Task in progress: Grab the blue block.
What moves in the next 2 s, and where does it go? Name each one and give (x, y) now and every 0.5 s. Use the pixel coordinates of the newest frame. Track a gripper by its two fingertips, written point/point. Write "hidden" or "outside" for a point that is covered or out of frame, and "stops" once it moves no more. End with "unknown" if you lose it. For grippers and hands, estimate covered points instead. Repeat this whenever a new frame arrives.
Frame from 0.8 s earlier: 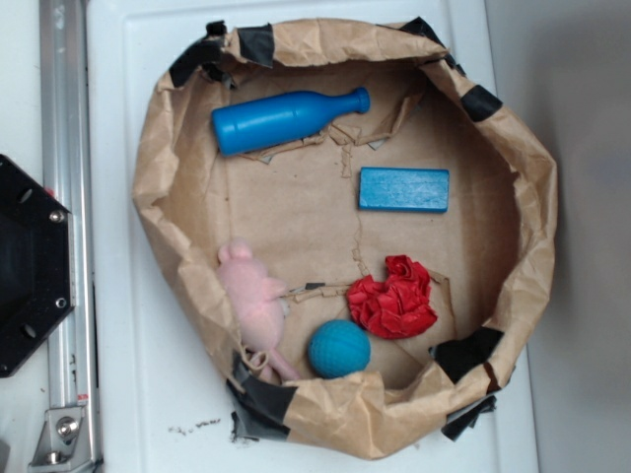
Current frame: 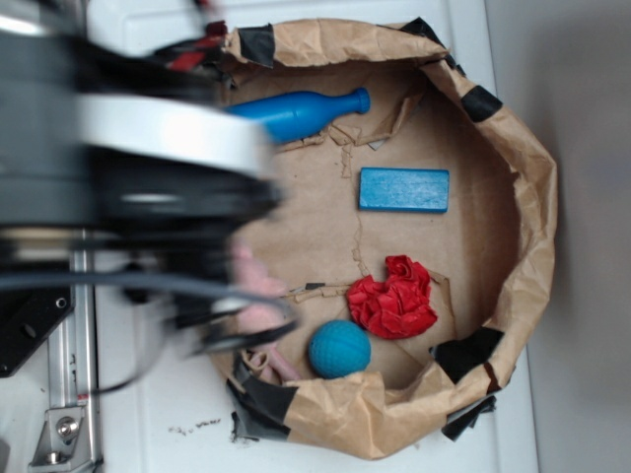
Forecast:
blue wooden block: (403, 189) (403, 189) (398, 188) (384, 186) (370, 152)
red crumpled paper: (393, 301) (394, 302) (396, 311) (400, 334) (404, 362)
teal ball: (339, 350) (339, 350) (336, 358) (330, 378) (331, 369)
robot gripper: (225, 288)/(229, 153) (325, 256)/(332, 145) (385, 230)/(394, 146) (385, 212)/(392, 159) (373, 181)/(379, 124)

